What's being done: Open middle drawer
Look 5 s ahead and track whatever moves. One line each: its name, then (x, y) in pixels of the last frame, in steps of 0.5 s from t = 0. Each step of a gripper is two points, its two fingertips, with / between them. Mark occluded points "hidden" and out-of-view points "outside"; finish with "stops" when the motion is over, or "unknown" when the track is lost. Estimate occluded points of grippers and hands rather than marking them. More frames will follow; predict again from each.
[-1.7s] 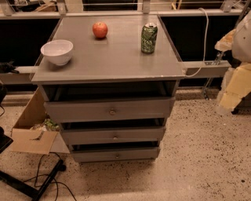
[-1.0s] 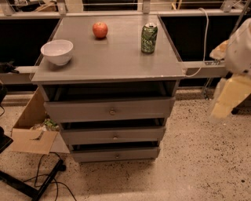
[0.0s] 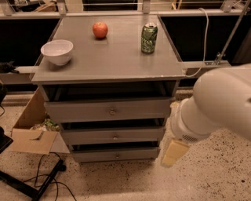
robot gripper: (173, 105)/(166, 165) (167, 113)/(160, 167) (162, 120)/(154, 170) (151, 123)/(145, 166) (143, 124)/(140, 162) (143, 123)/(142, 159) (142, 124)/(142, 158) (140, 124)/(142, 156) (141, 125)/(143, 151) (145, 129)/(145, 144) (147, 135)/(147, 145)

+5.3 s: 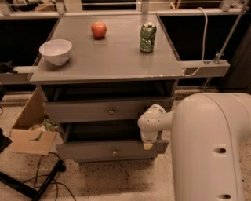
gray drawer with round knob: (113, 139) (114, 140) (114, 141) (113, 141) (114, 142) (114, 143) (113, 144) (113, 145) stops
robot gripper: (147, 139)/(147, 149) (149, 140)/(149, 150) (149, 142)/(149, 152) (150, 143)/(150, 153) (152, 145)/(152, 155) (153, 147)/(153, 157) (154, 149)/(154, 159) (155, 151)/(155, 161) (155, 152)/(156, 162) (156, 153)/(156, 163) (157, 154)/(158, 164)

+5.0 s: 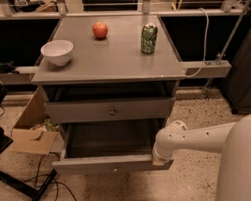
robot gripper: (157, 154)/(158, 164) (158, 155)/(158, 166) (159, 157)/(159, 168) (160, 159)/(160, 169) (160, 160)/(161, 170) (160, 160)/(161, 170) (160, 160)/(161, 170) (160, 160)/(161, 170) (160, 160)/(161, 170) (160, 158)/(160, 175) (160, 151)/(160, 189)

